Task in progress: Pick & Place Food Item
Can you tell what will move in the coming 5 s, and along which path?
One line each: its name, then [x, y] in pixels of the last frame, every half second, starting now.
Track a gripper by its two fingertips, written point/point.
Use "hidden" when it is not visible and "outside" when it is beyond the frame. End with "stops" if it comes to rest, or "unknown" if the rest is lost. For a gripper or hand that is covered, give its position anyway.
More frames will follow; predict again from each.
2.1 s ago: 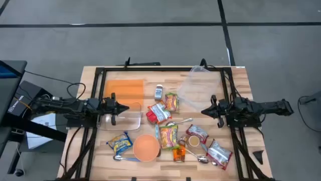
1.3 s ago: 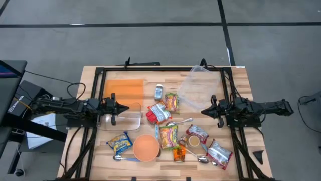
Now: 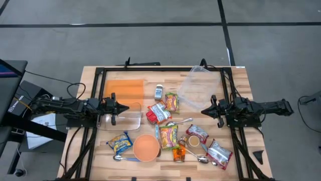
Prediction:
robot's left gripper: [129, 108]/[129, 108] [129, 108]/[129, 108] [129, 107]/[129, 107] [125, 99]/[125, 99] [116, 87]/[116, 87] [111, 76]/[109, 81] [106, 69]/[104, 79] [112, 61]/[113, 72] [120, 50]/[126, 64] [145, 50]/[152, 63] [181, 68]/[185, 81]
robot's right gripper: [201, 112]/[201, 112] [201, 112]/[201, 112] [201, 112]/[201, 112] [201, 112]/[201, 112] [203, 109]/[202, 109] [247, 83]/[246, 83] [258, 72]/[257, 71] [249, 68]/[243, 57] [254, 65]/[248, 52] [251, 64]/[245, 51] [250, 63]/[245, 50]

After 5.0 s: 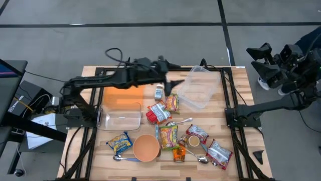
green and pink snack bag: [172, 102] [172, 102] [172, 103] [172, 103] [171, 101] [170, 99] [169, 86] [170, 75] [173, 69] stops
robot's left gripper: [181, 68]/[185, 81] [177, 92]/[179, 102] [173, 100]/[175, 110] [170, 97]/[174, 106] [167, 103]/[169, 106] [169, 101]/[169, 101] [165, 91]/[165, 91] [167, 67]/[167, 67] [170, 64]/[170, 64] [172, 72]/[172, 72] [171, 73]/[171, 73]
robot's right gripper: [250, 63]/[245, 50] [251, 63]/[245, 51] [251, 64]/[245, 52] [251, 64]/[245, 52] [251, 64]/[245, 52] [251, 64]/[245, 52] [248, 64]/[242, 53] [225, 70]/[221, 59] [206, 71]/[204, 61] [186, 72]/[187, 59] [174, 75]/[175, 63]

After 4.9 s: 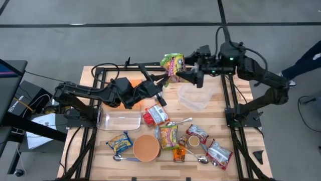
green and pink snack bag: [174, 68] [174, 68] [174, 68] [176, 67] [181, 64] [192, 71] [200, 78] [202, 81] [202, 83] [201, 86] [199, 90]
robot's left gripper: [172, 73]/[172, 73] [171, 72]/[171, 72] [171, 72]/[171, 72] [170, 71]/[172, 74] [162, 66]/[166, 72] [151, 59]/[158, 65] [149, 54]/[157, 60] [153, 59]/[160, 66] stops
robot's right gripper: [176, 74]/[177, 62] [174, 72]/[175, 62] [175, 71]/[175, 64] [175, 70]/[175, 65] [181, 65]/[182, 61] [193, 70]/[195, 66] [201, 80]/[203, 75] [199, 83]/[201, 79] [201, 83]/[202, 79] [198, 86]/[200, 83] [196, 91]/[198, 87]

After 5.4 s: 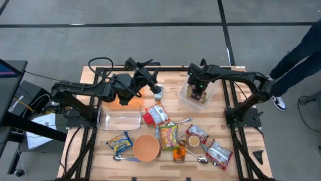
robot's left gripper: [153, 60]/[160, 67] [153, 60]/[160, 67] [153, 60]/[160, 67] [153, 60]/[160, 67] [153, 60]/[160, 67] [153, 60]/[160, 67] [153, 60]/[160, 67] [154, 63]/[160, 71] [154, 64]/[160, 72] [157, 69]/[161, 77] [154, 68]/[159, 76]
robot's right gripper: [194, 94]/[196, 91] [195, 94]/[196, 91] [195, 97]/[196, 94] [195, 96]/[198, 91] [195, 96]/[199, 90] [201, 97]/[203, 91] [212, 116]/[214, 111] [215, 133]/[218, 128] [206, 151]/[209, 143] [201, 146]/[205, 138] [201, 144]/[205, 136]

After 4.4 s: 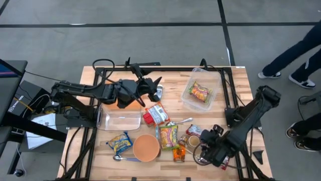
dark red and silver snack bag: [197, 134] [197, 134] [196, 133] [197, 132] [201, 133] [206, 125] [204, 110] [202, 95] [201, 93] stops
robot's left gripper: [157, 69]/[161, 76] [155, 68]/[159, 76] [153, 67]/[158, 75] [153, 67]/[158, 75] [153, 67]/[158, 75] [152, 64]/[158, 71] [151, 60]/[157, 67] stops
robot's right gripper: [201, 146]/[205, 138] [201, 144]/[205, 136] [199, 141]/[203, 134] [202, 137]/[202, 136] [208, 135]/[208, 135] [214, 125]/[214, 125] [210, 108]/[210, 108] [210, 92]/[210, 92] [208, 86]/[208, 86] [206, 90]/[206, 90] [206, 88]/[206, 88]

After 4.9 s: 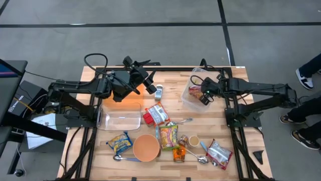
dark red and silver snack bag: [199, 93] [198, 98] [198, 101] stops
robot's left gripper: [151, 60]/[157, 67] [151, 60]/[157, 68] [151, 60]/[157, 67] [156, 62]/[162, 69] [157, 63]/[162, 70] stops
robot's right gripper: [205, 88]/[205, 88] [203, 93]/[205, 91] [201, 93]/[205, 89] [203, 94]/[204, 93] [201, 98]/[201, 98] [197, 102]/[197, 102] [198, 105]/[198, 105] [198, 106]/[198, 106] [198, 105]/[198, 105] [198, 104]/[198, 104] [197, 106]/[197, 106]

